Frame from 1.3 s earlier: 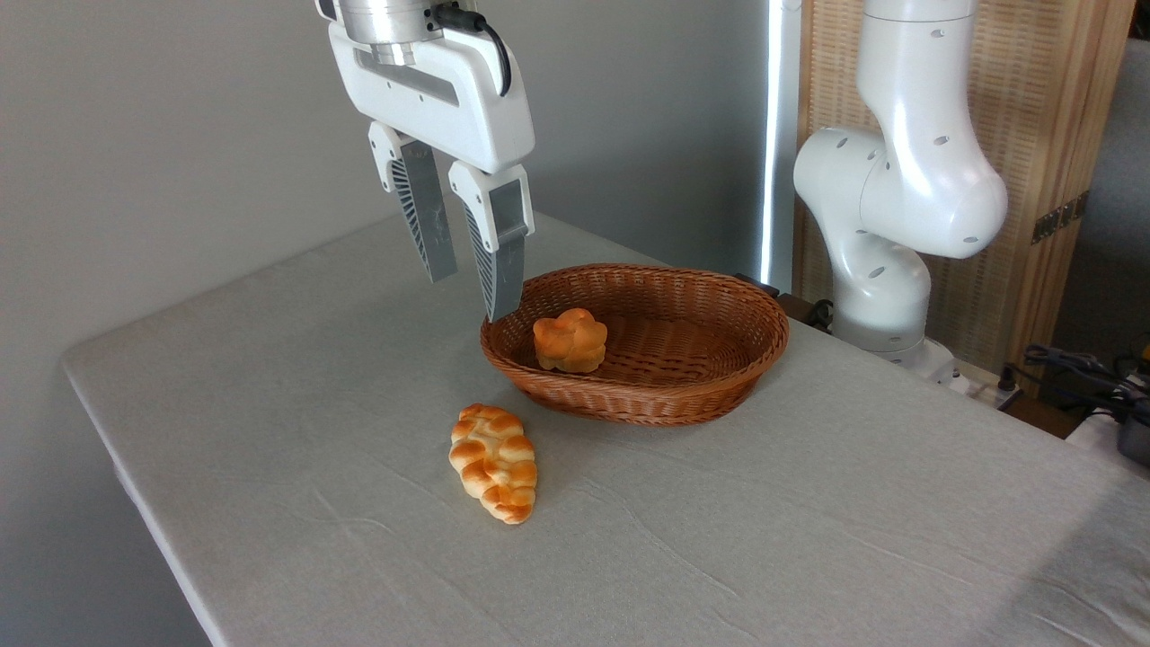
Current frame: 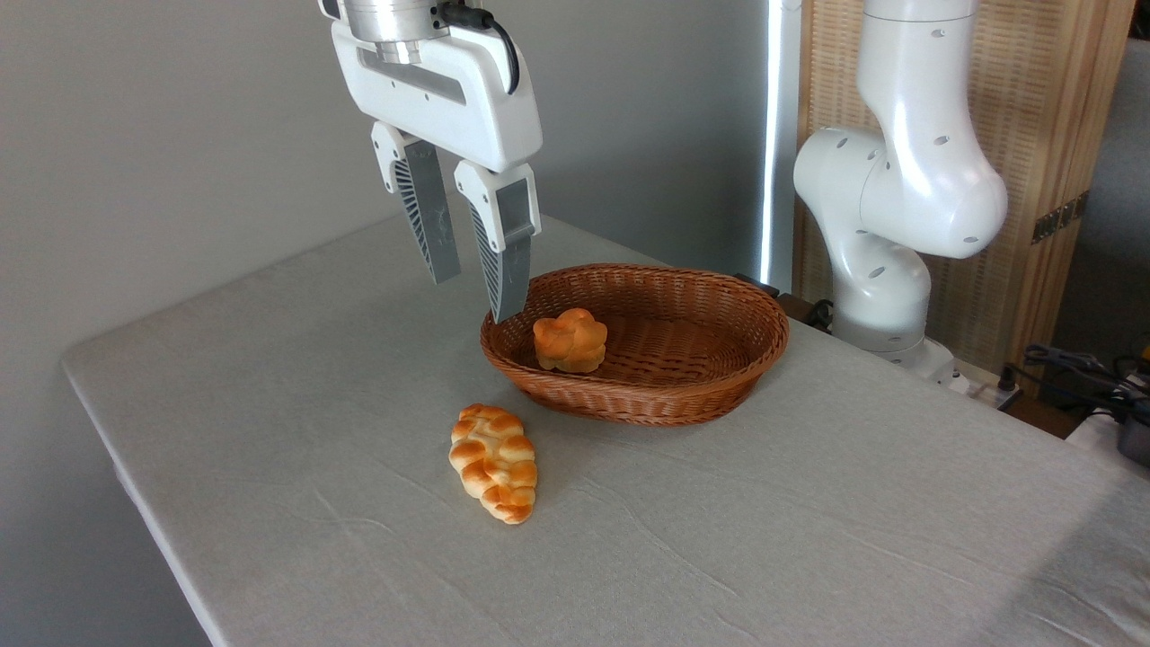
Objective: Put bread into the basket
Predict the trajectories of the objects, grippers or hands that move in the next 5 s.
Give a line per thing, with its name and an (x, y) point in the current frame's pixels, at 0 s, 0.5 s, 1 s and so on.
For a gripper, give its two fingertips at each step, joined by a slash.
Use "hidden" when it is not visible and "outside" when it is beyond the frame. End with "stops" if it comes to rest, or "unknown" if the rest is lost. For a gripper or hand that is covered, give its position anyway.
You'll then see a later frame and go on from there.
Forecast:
braided bread loaf: (494, 462) (494, 462) (494, 462) (494, 462) (494, 462) (494, 462) (487, 458) (485, 458) (485, 458) (482, 458) (467, 451)
robot gripper: (447, 280)/(509, 318) (449, 279)/(511, 315) (448, 299)/(528, 323) (450, 374)/(546, 376) (457, 438)/(551, 434) (454, 458)/(544, 453) (443, 470)/(530, 463) (440, 473)/(526, 465) (440, 473)/(526, 465) (435, 467)/(521, 464) (432, 454)/(498, 453)

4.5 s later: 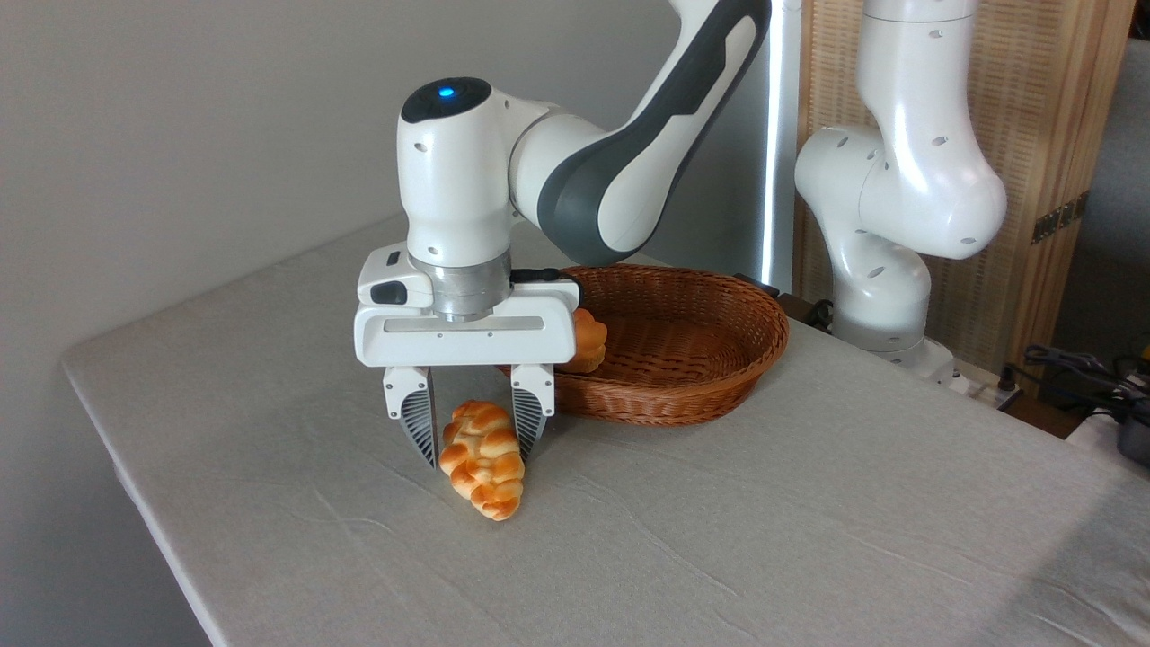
braided bread loaf: (482, 458) (467, 451) (442, 435) (411, 368) (572, 299) (633, 298) (649, 331) (654, 347) stops
robot gripper: (435, 467)/(521, 464) (432, 454)/(498, 453) (417, 432)/(466, 433) (390, 357)/(435, 362) (561, 287)/(594, 304) (627, 293)/(652, 308) (626, 294)/(659, 319) (603, 281)/(643, 316) (557, 267)/(603, 304) (499, 265)/(552, 303) (457, 271)/(514, 311)

